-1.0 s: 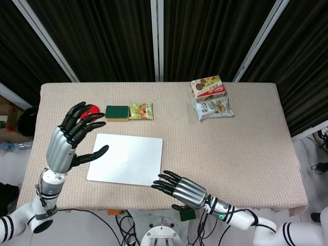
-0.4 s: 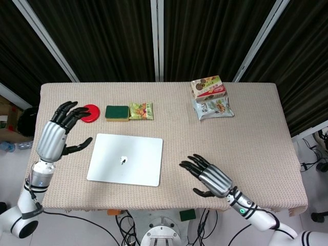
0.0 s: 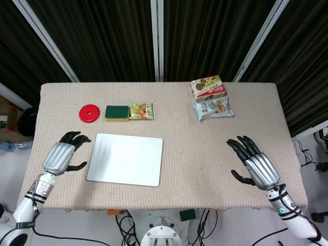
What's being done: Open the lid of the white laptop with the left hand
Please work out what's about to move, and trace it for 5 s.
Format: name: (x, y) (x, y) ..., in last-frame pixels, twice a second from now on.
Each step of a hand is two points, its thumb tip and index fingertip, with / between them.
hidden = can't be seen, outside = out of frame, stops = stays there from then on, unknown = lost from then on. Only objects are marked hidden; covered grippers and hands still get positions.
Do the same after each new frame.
white laptop: (126, 159) (126, 159) (126, 159) (126, 158) (127, 157) (128, 152) (128, 146) (129, 142) stops
left robot hand: (86, 162)/(91, 141) (113, 180)/(124, 160) (117, 185)/(128, 166) (120, 183)/(129, 163) (121, 180)/(129, 161) (122, 174)/(130, 158) (122, 164)/(129, 151) (124, 156)/(131, 143) (125, 155)/(132, 142) (125, 154)/(133, 141) (124, 147)/(132, 134)
right robot hand: (232, 171)/(227, 142) (236, 170)/(232, 140) (236, 171)/(233, 142) (237, 172)/(234, 142) (238, 171)/(236, 142) (237, 173)/(235, 144) (228, 180)/(222, 152) (203, 189)/(189, 166) (182, 183)/(167, 163) (172, 179)/(157, 159) (168, 179)/(152, 161)

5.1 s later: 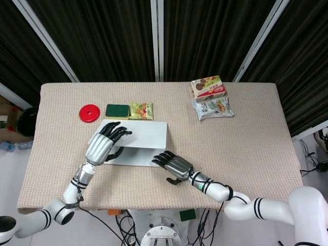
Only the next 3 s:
white laptop: (129, 143) (129, 139) (130, 133) (130, 127) stops
left robot hand: (124, 147)/(132, 133) (119, 129)/(126, 113) (117, 107)/(123, 91) (108, 91)/(113, 78) (93, 85)/(96, 72) (87, 105)/(92, 90) (55, 152)/(54, 131)
right robot hand: (167, 179)/(152, 161) (164, 178)/(149, 160) (162, 176)/(147, 159) (162, 176)/(147, 158) (163, 177)/(149, 159) (179, 174)/(163, 152) (249, 174)/(246, 143)

